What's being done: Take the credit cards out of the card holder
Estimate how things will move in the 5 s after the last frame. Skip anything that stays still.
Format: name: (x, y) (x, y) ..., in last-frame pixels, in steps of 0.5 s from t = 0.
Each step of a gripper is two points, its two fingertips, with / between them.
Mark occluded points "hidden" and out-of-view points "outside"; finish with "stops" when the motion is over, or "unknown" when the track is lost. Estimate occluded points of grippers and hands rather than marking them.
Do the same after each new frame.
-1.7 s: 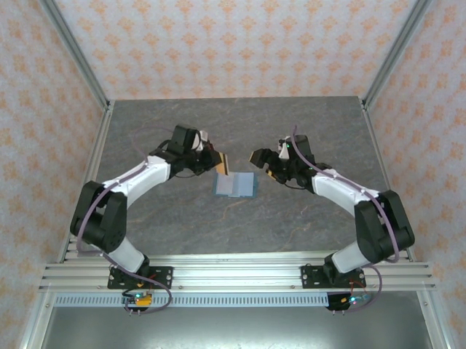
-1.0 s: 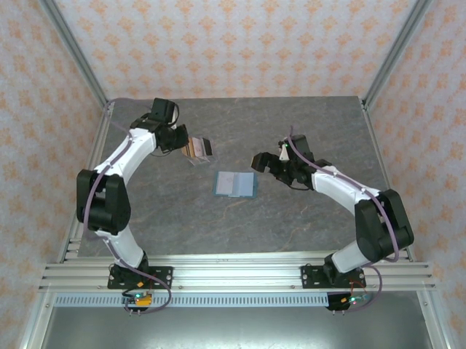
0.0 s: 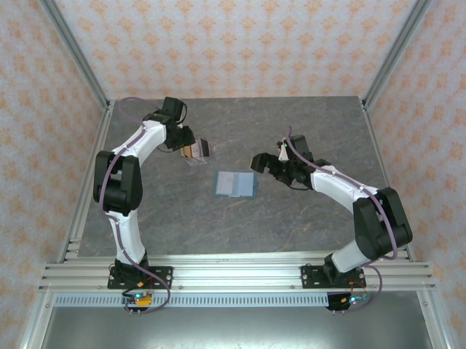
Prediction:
robot's left gripper: (183, 145)/(190, 142) (171, 135)/(186, 128) (158, 175)/(182, 165) (166, 184)/(188, 173) (185, 183)/(199, 175) (210, 188)/(216, 185) (219, 189)/(224, 186) (225, 187)/(230, 185) (225, 188)/(230, 185) (227, 188)/(233, 184) (246, 181)/(253, 177)
robot's right gripper: (254, 165)/(273, 174) (253, 167)/(272, 174) (229, 177)/(247, 178) (227, 183)/(243, 182) (231, 183)/(242, 183) (235, 183)/(241, 183) (236, 183)/(241, 183) (237, 184)/(242, 185) (239, 183)/(246, 184) (249, 177)/(259, 179) (261, 171)/(274, 176)

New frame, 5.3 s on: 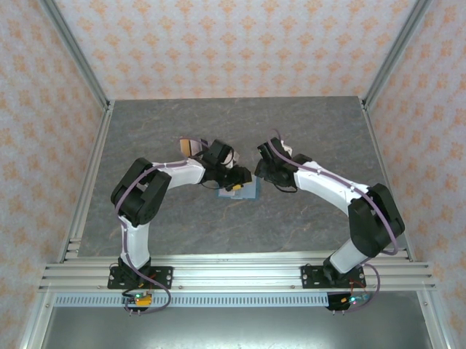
pale pink card: (228, 185) (228, 185) (228, 185) (228, 185) (228, 184) (228, 184) (230, 184) (232, 183) (233, 183) (233, 183) (238, 182)
robot's left gripper: (243, 186)/(251, 182) (219, 169)/(226, 166) (214, 182)/(219, 180) (217, 183)/(220, 182) (218, 185)/(220, 184) (218, 185)/(219, 184) (217, 185)/(219, 184) (220, 182)/(223, 181) (224, 184)/(226, 184) stops
robot's right gripper: (262, 170)/(275, 175) (241, 174)/(250, 178) (236, 182)/(240, 184) (235, 182)/(238, 184) (233, 182)/(237, 184) (234, 182)/(236, 183) (238, 181)/(239, 181) (240, 181)/(241, 181) (239, 180)/(242, 181) (237, 181)/(241, 183) (243, 183)/(244, 183)

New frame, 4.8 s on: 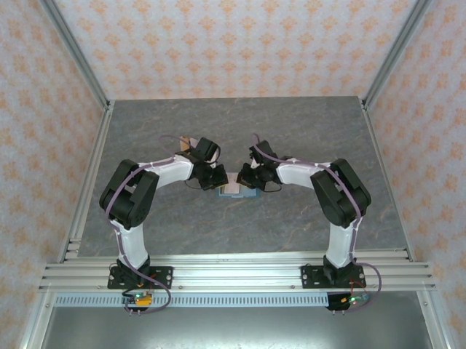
pale pink card: (232, 183) (247, 180) (247, 168) (242, 154) (235, 154) (222, 152) (207, 149) (195, 147) stops
robot's left gripper: (224, 184)/(226, 183) (222, 184)/(228, 182) (225, 163)/(237, 154) (236, 155)/(240, 149) (234, 153)/(234, 153) (197, 145)/(197, 145) (192, 148)/(192, 148) (192, 145)/(192, 145) (192, 144)/(193, 144) (176, 139)/(191, 133) (164, 164)/(186, 154)
robot's right gripper: (239, 182)/(240, 183) (254, 180)/(254, 180) (252, 160)/(252, 160) (248, 151)/(248, 151) (248, 152)/(252, 159) (259, 159)/(277, 168) (263, 162)/(284, 169) (264, 163)/(284, 170) (264, 164)/(285, 171) (263, 162)/(284, 169) (239, 174)/(257, 175)

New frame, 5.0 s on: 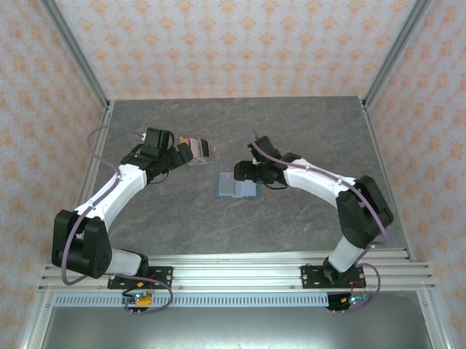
robot's left gripper: (164, 164)/(186, 153) (165, 175)/(188, 164) (175, 178)/(196, 167) (198, 180)/(208, 175) (219, 186)/(224, 183) (222, 185)/(227, 182) (222, 188)/(227, 185) (225, 188)/(229, 186) (227, 188)/(232, 186) (238, 181)/(244, 177) (247, 183)/(256, 177)
robot's right gripper: (239, 174)/(258, 175) (230, 182)/(247, 181) (237, 184)/(252, 183) (238, 183)/(252, 183) (238, 183)/(252, 183) (239, 183)/(252, 183) (239, 183)/(251, 183) (238, 182)/(251, 183) (239, 181)/(253, 183) (245, 168)/(260, 173) (253, 163)/(267, 168)

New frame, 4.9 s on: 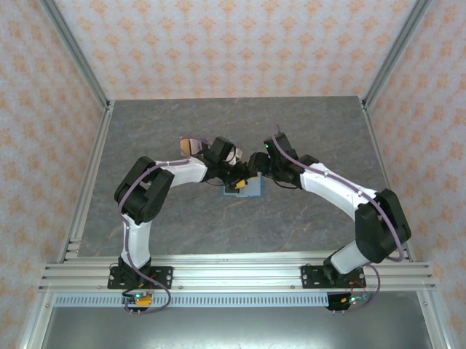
black card: (232, 182) (232, 182) (232, 182) (232, 182) (232, 182) (232, 182) (232, 182) (240, 182) (248, 178) (246, 169) (238, 159)
robot's left gripper: (247, 183)/(257, 177) (227, 167)/(233, 163) (223, 178)/(227, 176) (223, 181)/(226, 180) (223, 183)/(224, 182) (223, 183)/(224, 183) (223, 183)/(224, 183) (222, 183)/(226, 182) (217, 179)/(229, 173) (219, 172)/(231, 161) (225, 156)/(232, 147)
robot's right gripper: (253, 163)/(267, 169) (245, 170)/(256, 174) (239, 178)/(244, 180) (239, 181)/(242, 182) (239, 181)/(242, 182) (238, 181)/(241, 183) (238, 181)/(239, 182) (247, 181)/(247, 181) (255, 176)/(255, 176) (248, 165)/(248, 165) (242, 154)/(242, 154)

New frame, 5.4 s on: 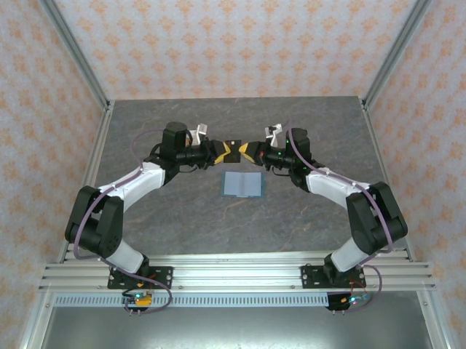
black card: (232, 151) (211, 157) (203, 149) (204, 142) (205, 144) hidden hidden (205, 148) stops
robot's left gripper: (228, 153)/(230, 151) (214, 155)/(214, 155) (195, 146)/(195, 146) (200, 143)/(200, 143) (201, 145)/(202, 145) (198, 143)/(208, 140) (214, 166)/(222, 165) (220, 181)/(226, 180) (224, 183)/(228, 182) (234, 184)/(236, 183) (219, 171)/(232, 168)
robot's right gripper: (241, 150)/(241, 150) (246, 153)/(257, 162) (253, 158)/(271, 167) (254, 161)/(273, 169) (256, 161)/(275, 169) (256, 163)/(275, 171) (252, 172)/(265, 178) (253, 181)/(265, 186) (253, 182)/(264, 186) (256, 183)/(263, 186) (260, 167)/(278, 174)

